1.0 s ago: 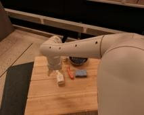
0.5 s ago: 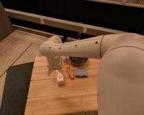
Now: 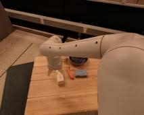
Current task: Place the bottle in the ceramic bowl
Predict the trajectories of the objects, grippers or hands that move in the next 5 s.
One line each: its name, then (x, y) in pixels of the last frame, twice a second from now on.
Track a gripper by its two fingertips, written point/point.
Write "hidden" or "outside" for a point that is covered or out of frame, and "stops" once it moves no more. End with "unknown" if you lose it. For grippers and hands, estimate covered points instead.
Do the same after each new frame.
white plastic bottle: (60, 75) (60, 75) (60, 75) (60, 75) (60, 75) (60, 75) (60, 75) (59, 76) (58, 76) (58, 67) (62, 59)
robot's right gripper: (50, 76)/(64, 74) (50, 76)/(64, 74) (50, 76)/(64, 74) (50, 69)/(64, 67) (49, 63)/(62, 60) (54, 65)/(66, 63) (52, 70)/(63, 67) (52, 74)/(63, 71) (55, 76)/(61, 75) (58, 67)/(59, 67) (61, 58)/(62, 57)

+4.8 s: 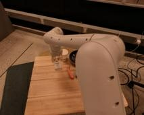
white plastic bottle: (57, 61) (68, 57) (78, 53) (83, 50) (83, 50) (83, 49) (80, 49) (78, 52) (78, 53) (78, 54) (79, 56)
robot's right gripper: (57, 60)/(58, 60) (69, 56)/(69, 56) (78, 53)/(79, 53) (83, 50)/(84, 50) (83, 50)/(84, 50) (83, 49)/(84, 49) (81, 49)/(81, 49) (78, 53)/(79, 53) (76, 53)/(81, 54) (73, 53)/(84, 56) (73, 54)/(84, 56)

